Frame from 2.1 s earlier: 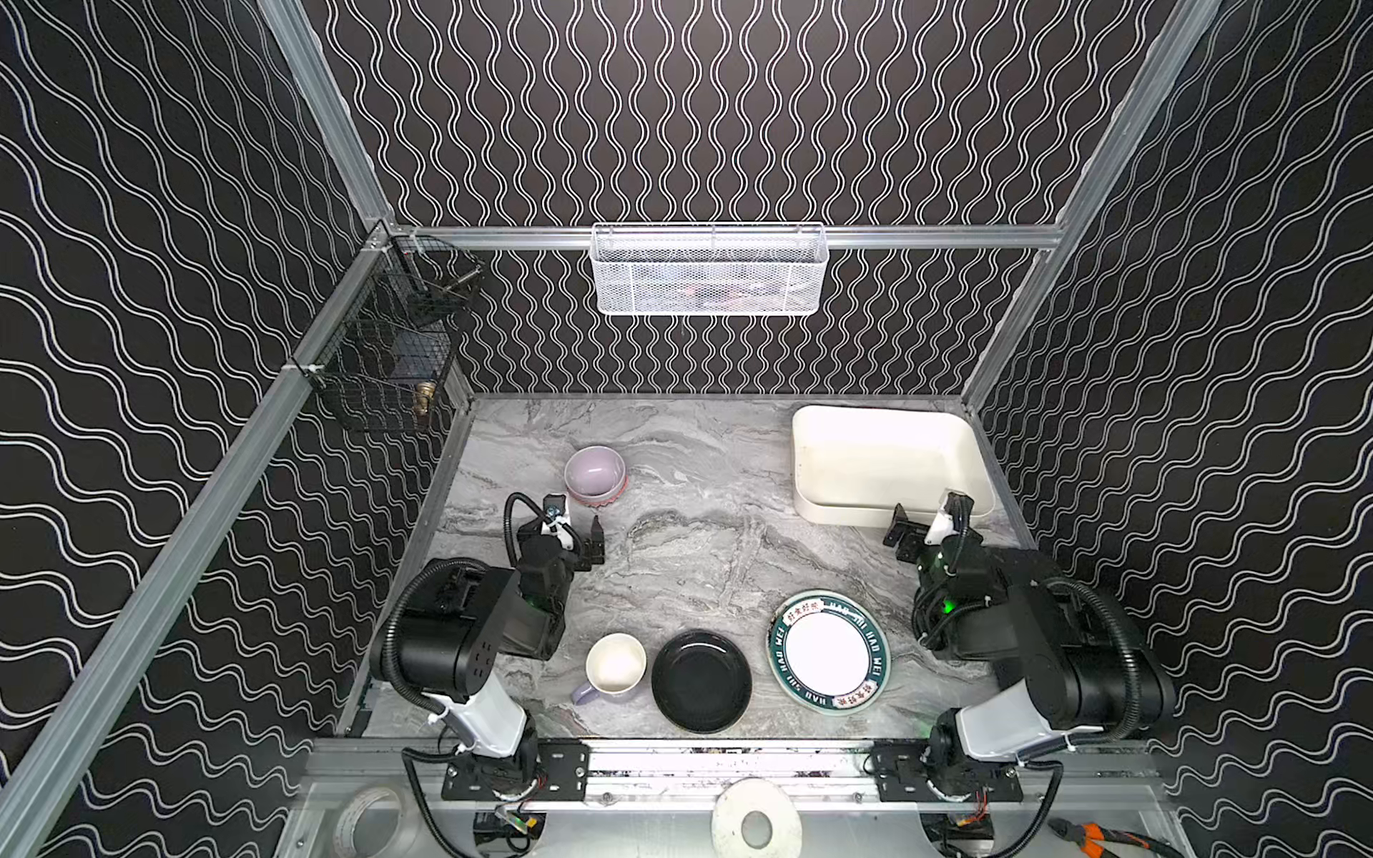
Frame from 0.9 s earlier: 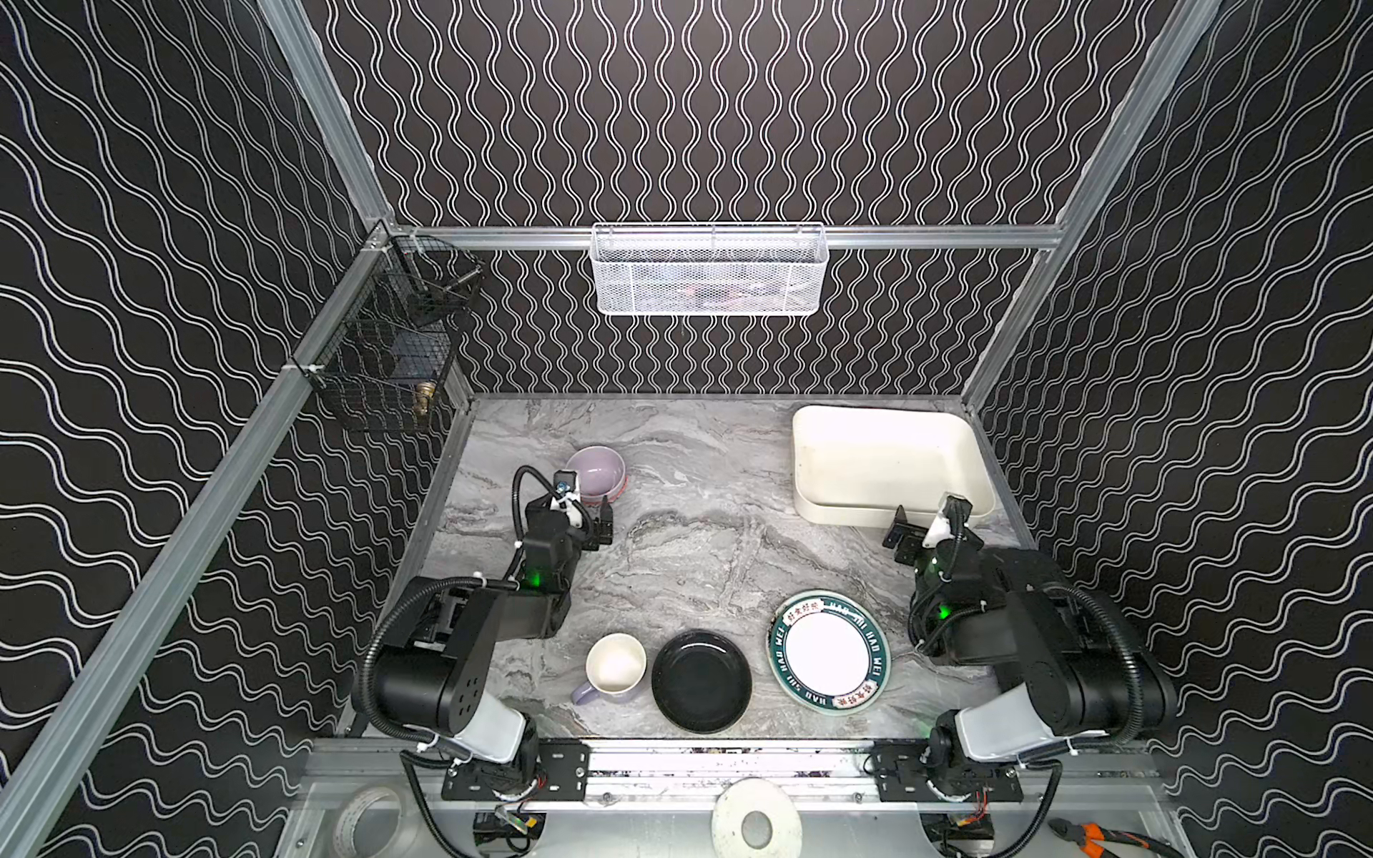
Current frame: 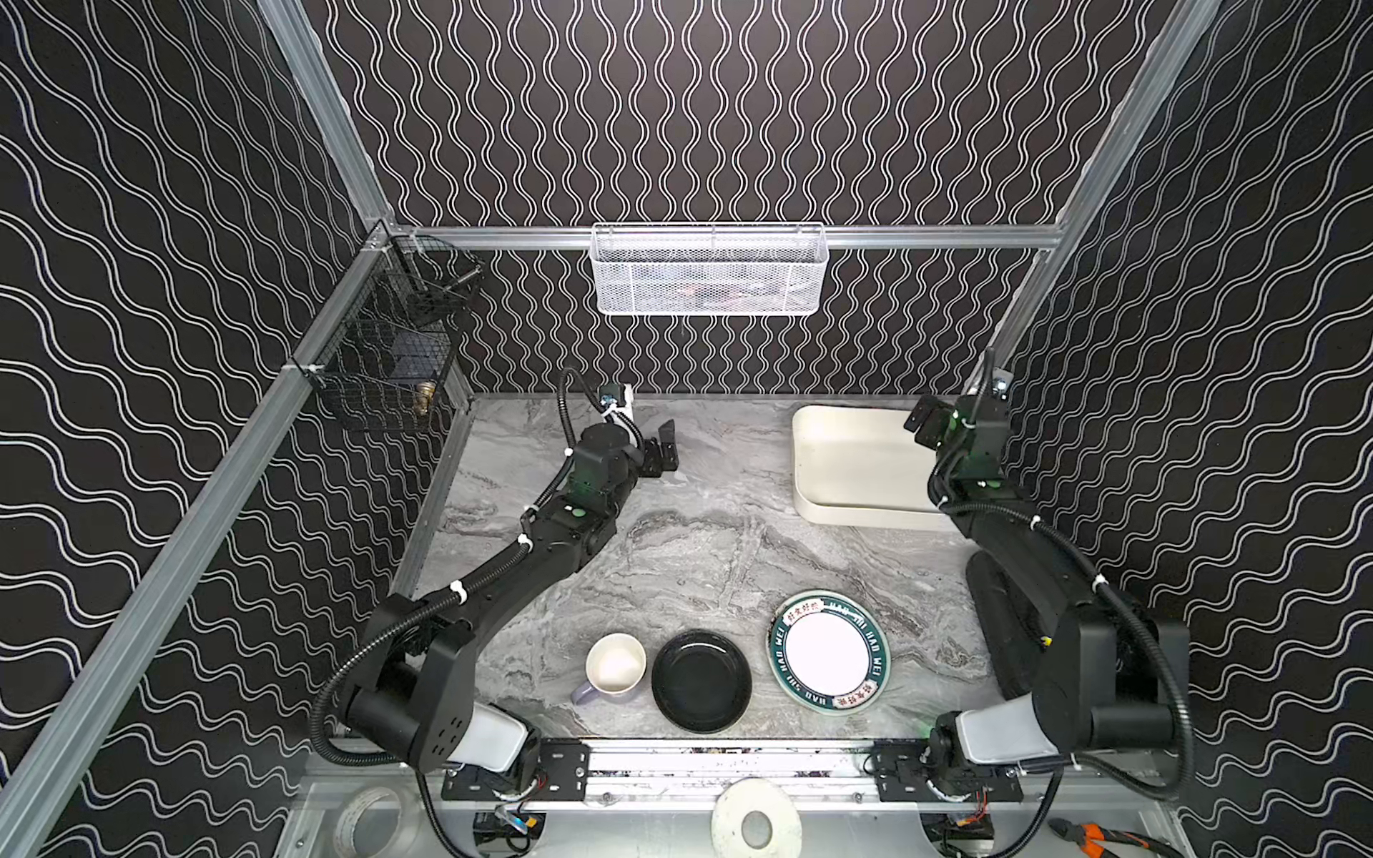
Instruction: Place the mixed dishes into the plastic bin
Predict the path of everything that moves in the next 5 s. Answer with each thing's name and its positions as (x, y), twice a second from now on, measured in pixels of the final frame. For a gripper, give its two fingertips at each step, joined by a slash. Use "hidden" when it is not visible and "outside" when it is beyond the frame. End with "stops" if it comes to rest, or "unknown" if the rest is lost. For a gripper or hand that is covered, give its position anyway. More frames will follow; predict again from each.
white plastic bin: (892, 463) (892, 465) (881, 465) (832, 469) (778, 474) stops
robot's left gripper: (617, 422)/(670, 420) (631, 444)/(682, 438) (594, 479)/(646, 468) (576, 486)/(628, 468) (568, 490)/(621, 468) (601, 514)/(654, 498) (659, 567)/(713, 568) (725, 593)/(774, 606) (748, 599)/(794, 614) stops
robot's right gripper: (926, 399)/(980, 418) (812, 436)/(844, 439) (772, 469)/(796, 470) (720, 496)/(736, 495) (667, 497)/(687, 495) (746, 488)/(781, 484) (805, 593)/(837, 595) (848, 627)/(883, 640) (863, 647)/(897, 664) (853, 661)/(884, 677) (848, 661)/(875, 675)

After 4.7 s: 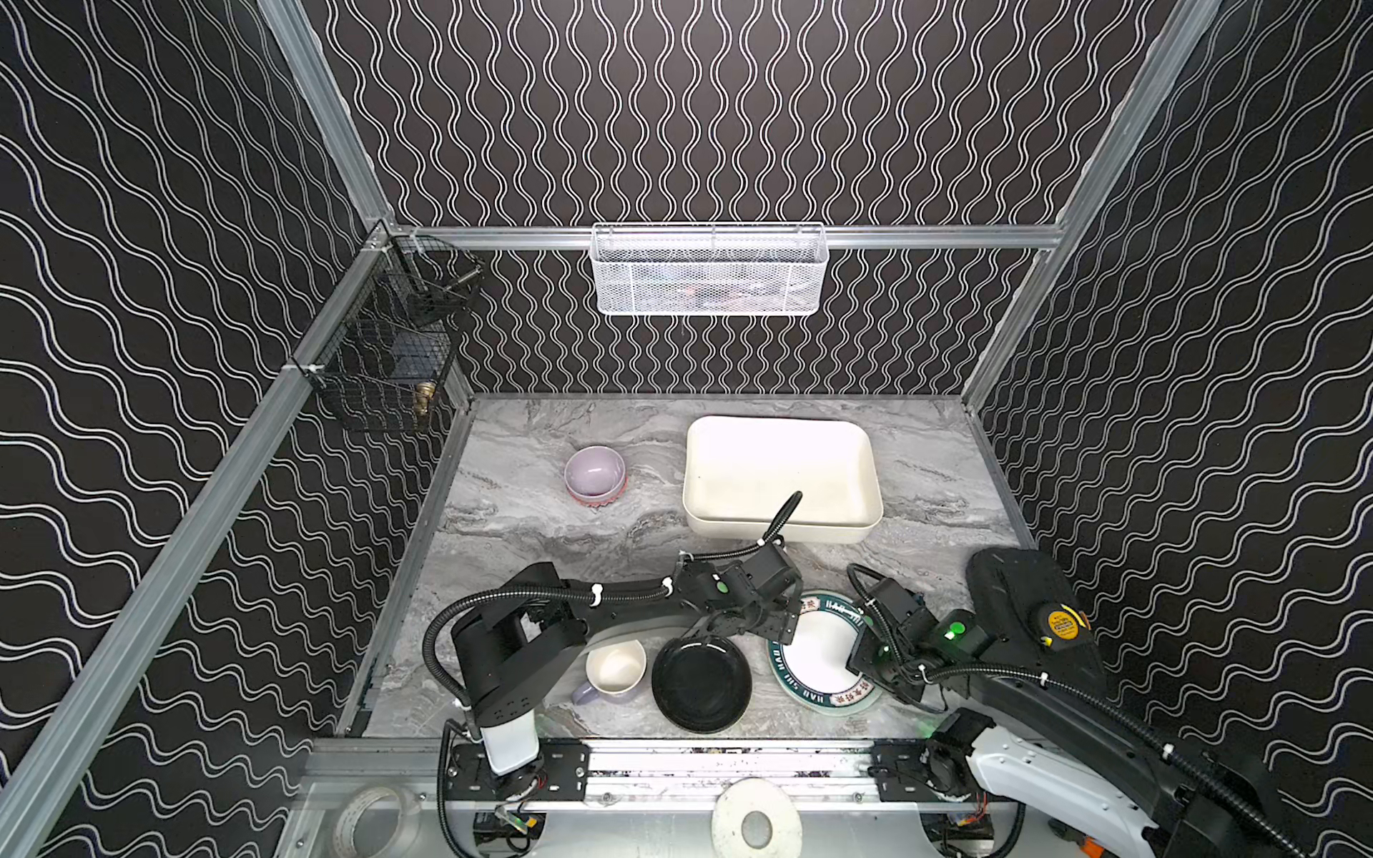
white plate with dark green lettered rim: (826, 650) (820, 643) (813, 639) (813, 637) (813, 637) (813, 639) (812, 626) (811, 620) (811, 627) stops
mint green plate with flower: (828, 654) (828, 654) (828, 654) (828, 654) (828, 654) (828, 654) (824, 648) (820, 641) (816, 636) (811, 630) (803, 626)
robot's left gripper: (750, 603)/(795, 619) (741, 602)/(786, 619) (735, 602)/(780, 618) (735, 608)/(777, 624) (746, 612)/(774, 621) (758, 613)/(768, 616) (756, 598)/(764, 601) (757, 594)/(765, 596) (762, 606)/(769, 608) (751, 612)/(754, 614) (750, 613)/(759, 616)
robot's right gripper: (850, 662)/(879, 677) (841, 657)/(867, 671) (834, 649)/(856, 662) (837, 651)/(857, 662) (842, 656)/(855, 663) (845, 659)/(856, 665) (835, 646)/(849, 655) (835, 641)/(847, 649) (838, 651)/(847, 656) (836, 645)/(840, 647) (834, 640)/(837, 642)

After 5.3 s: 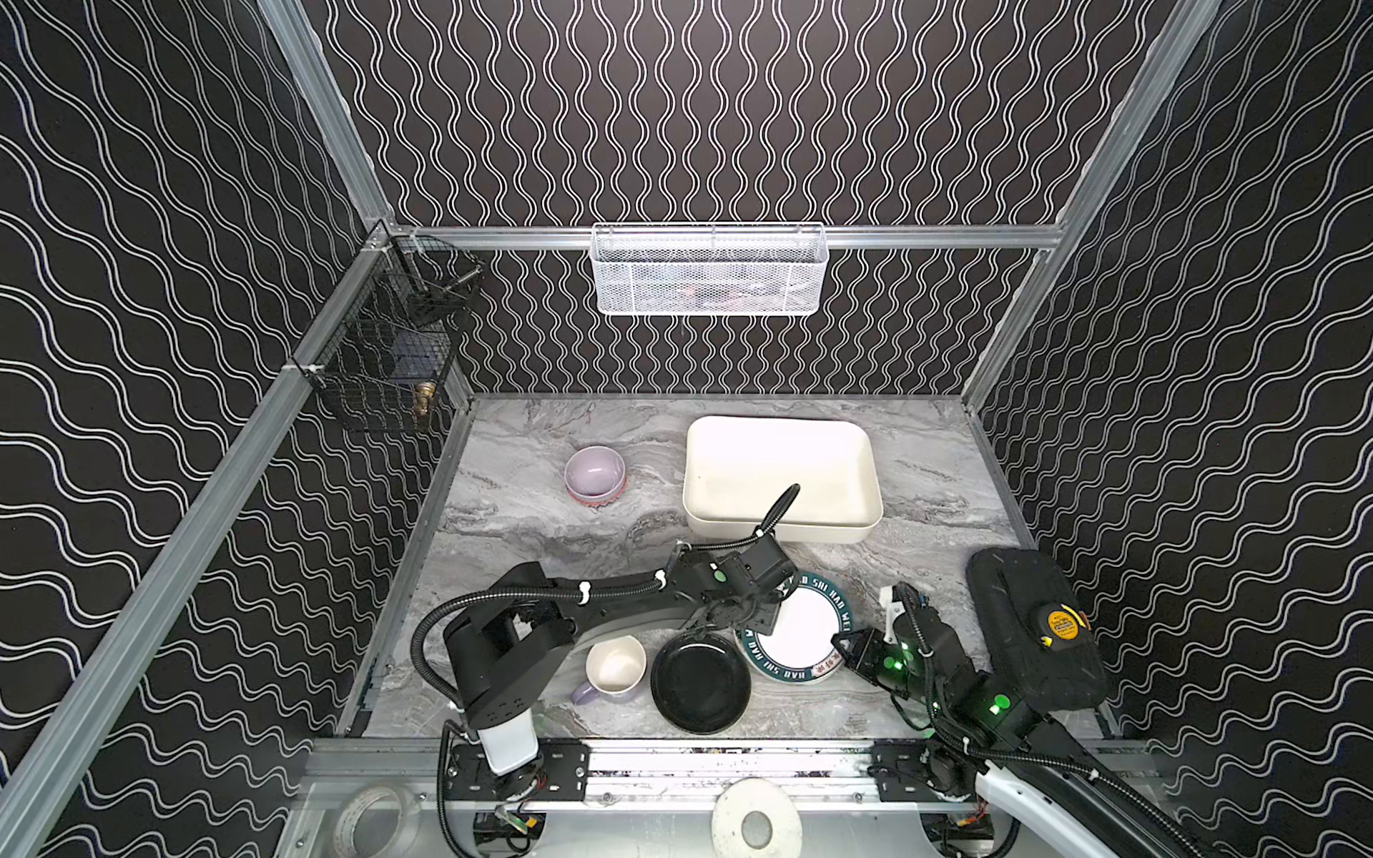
white plate with dark green lettered rim: (796, 626) (798, 626) (801, 623) (801, 603) (794, 558) (778, 483) (760, 471) (745, 478) stops
robot's left gripper: (741, 599)/(773, 610) (722, 577)/(775, 593) (703, 568)/(757, 580) (694, 556)/(749, 565) (679, 532)/(736, 538) (657, 525)/(714, 526) (644, 528)/(700, 527) stops
robot's right gripper: (833, 640)/(836, 641) (836, 637)/(838, 638) (838, 635)/(840, 636) (840, 622)/(842, 623) (835, 570)/(837, 571) (813, 480)/(815, 481) (775, 480)/(777, 481) (773, 484)/(775, 485) (773, 481)/(783, 491) (774, 477)/(786, 488) (793, 450)/(814, 464)

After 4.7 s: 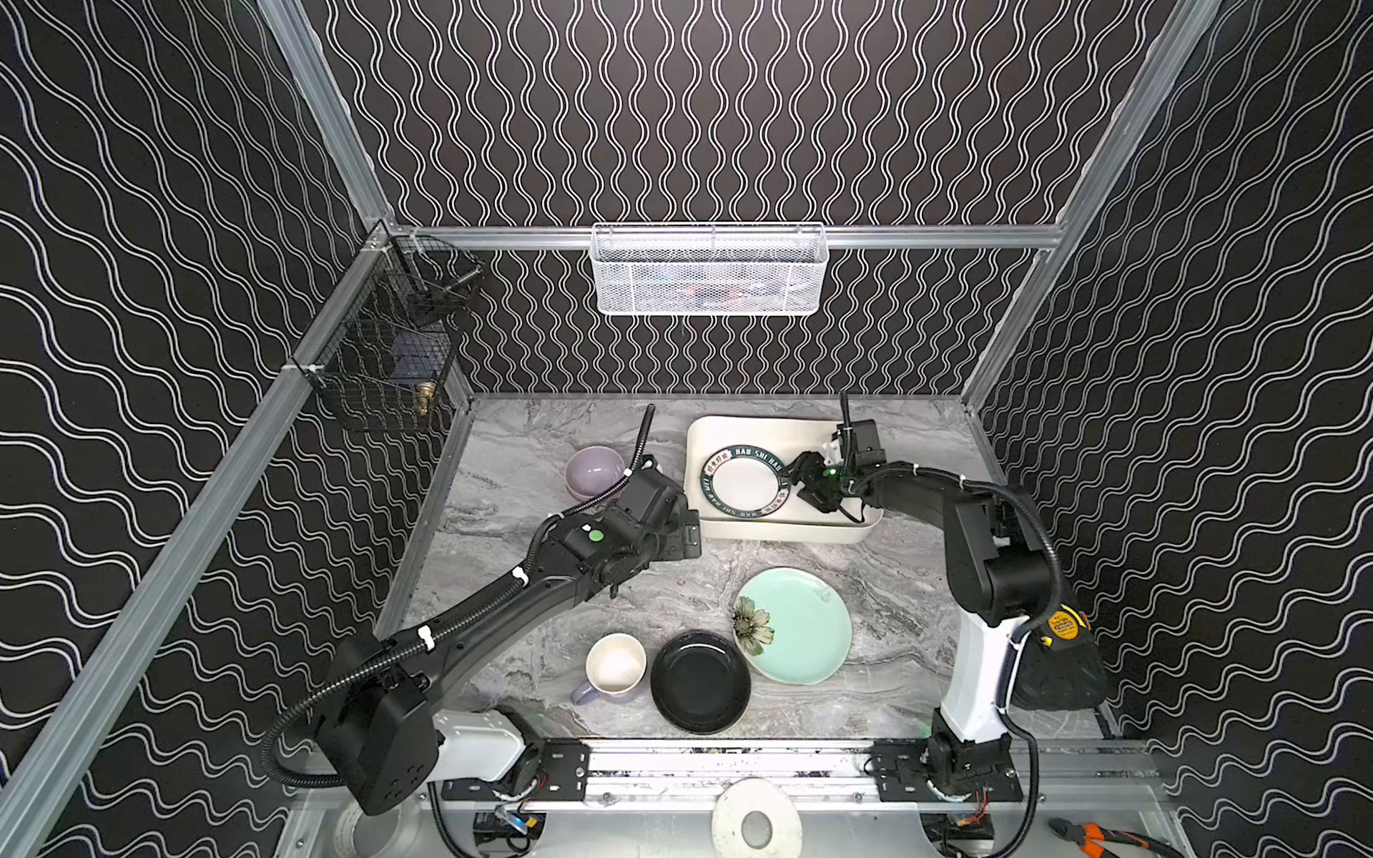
mint green plate with flower: (792, 626) (792, 626) (792, 626) (792, 626) (791, 625) (790, 621) (792, 614) (795, 613) (805, 584) (793, 519) (766, 478)
robot's left gripper: (639, 530)/(694, 526) (643, 538)/(697, 534) (667, 557)/(719, 558) (714, 572)/(735, 574) (723, 589)/(738, 592) (735, 594)/(746, 596) (739, 590)/(750, 592) (725, 574)/(775, 585) (713, 547)/(768, 558) (693, 510)/(753, 520) (651, 483)/(711, 485)
robot's right gripper: (778, 474)/(797, 490) (800, 462)/(835, 481) (841, 581)/(866, 596) (843, 623)/(863, 640) (831, 629)/(848, 644) (820, 623)/(833, 635) (826, 626)/(828, 629) (832, 620)/(834, 622) (844, 593)/(846, 595) (836, 530)/(838, 531) (799, 472)/(801, 474)

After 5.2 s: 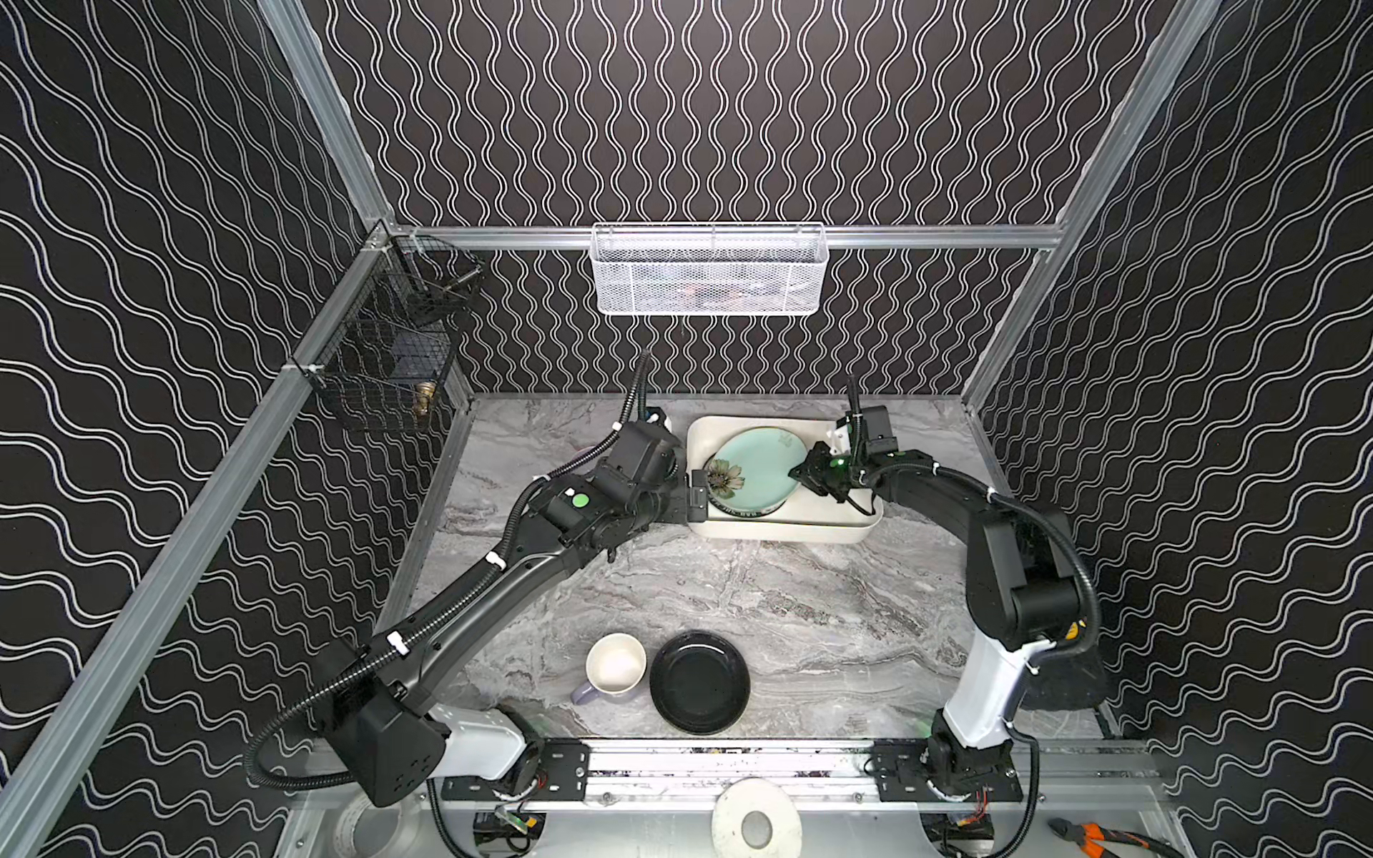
black plate: (701, 680) (701, 680) (701, 680) (701, 680) (701, 680) (701, 680) (701, 680) (701, 680) (704, 669) (749, 626) (763, 617)
orange plate: hidden hidden hidden hidden hidden hidden hidden hidden (704, 676) (747, 633) (757, 624)
robot's left gripper: (646, 485)/(703, 486) (646, 493)/(701, 492) (651, 495)/(706, 495) (657, 498)/(710, 498) (652, 504)/(706, 504) (633, 546)/(688, 547) (611, 551)/(669, 553) (609, 557)/(667, 559) (614, 560)/(670, 563) (622, 561)/(678, 564) (656, 581)/(710, 590)
robot's right gripper: (790, 472)/(792, 474) (776, 475)/(783, 481) (764, 474)/(783, 484) (754, 480)/(790, 493) (777, 466)/(810, 474) (766, 597)/(782, 597) (738, 668)/(754, 664) (738, 669)/(747, 667) (746, 655)/(750, 655) (792, 622)/(796, 622) (807, 611)/(812, 611)

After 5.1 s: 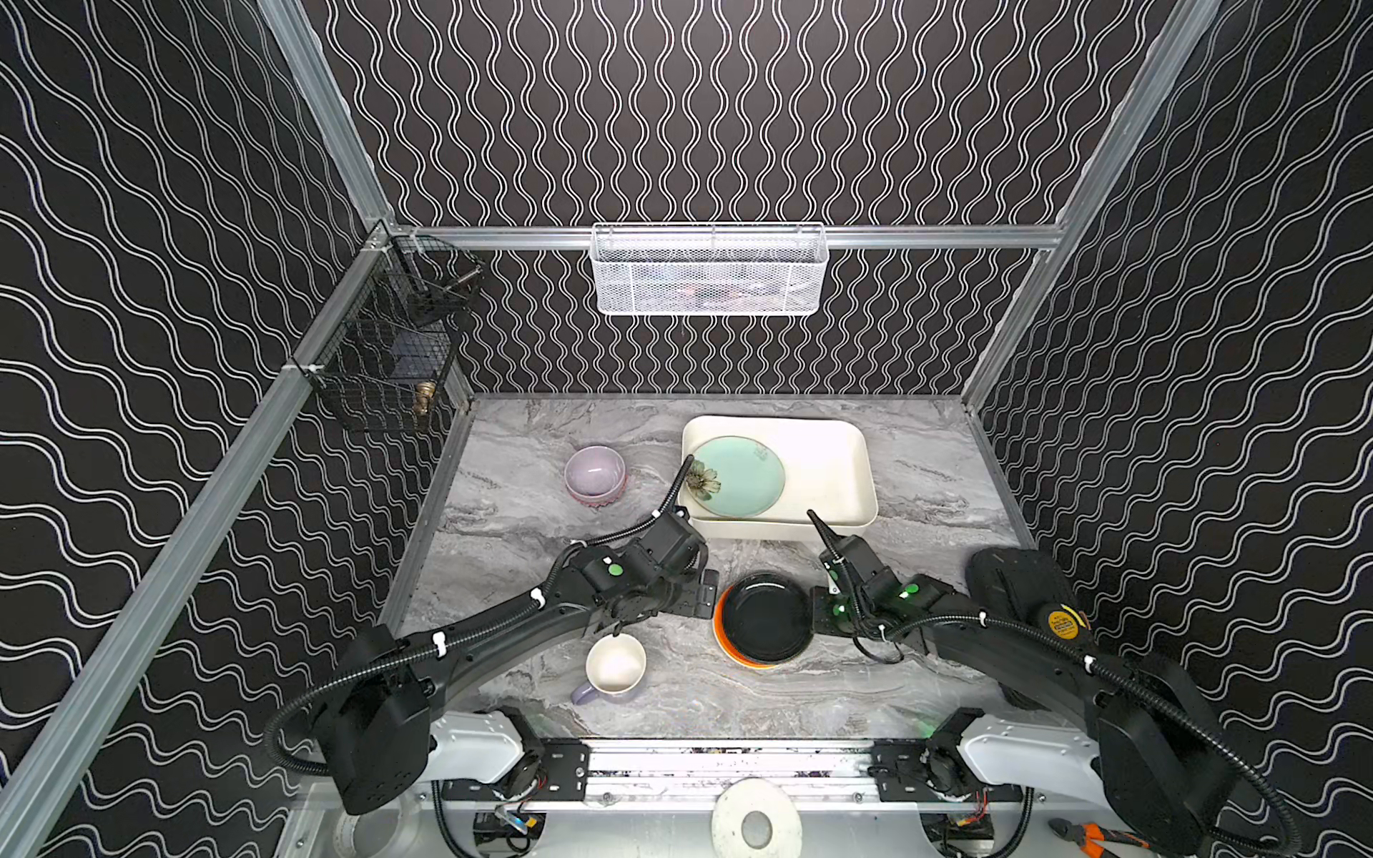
black plate: (766, 616) (769, 616) (770, 616) (768, 616) (769, 615) (775, 613) (779, 613) (779, 602) (776, 579) (763, 529) (753, 476)
robot's left gripper: (660, 582)/(714, 592) (679, 592)/(722, 602) (699, 603)/(733, 612) (719, 611)/(738, 617) (729, 614)/(740, 617) (734, 613)/(744, 616) (727, 607)/(750, 614) (705, 587)/(759, 603) (675, 561)/(731, 570) (640, 530)/(698, 532) (629, 507)/(686, 507)
robot's right gripper: (810, 613)/(815, 613) (811, 615)/(818, 615) (813, 613)/(821, 613) (812, 612)/(818, 612) (812, 608)/(818, 608) (818, 608)/(821, 608) (822, 603)/(824, 603) (825, 593)/(827, 593) (819, 576)/(820, 576) (805, 517)/(806, 518) (783, 463)/(784, 463)

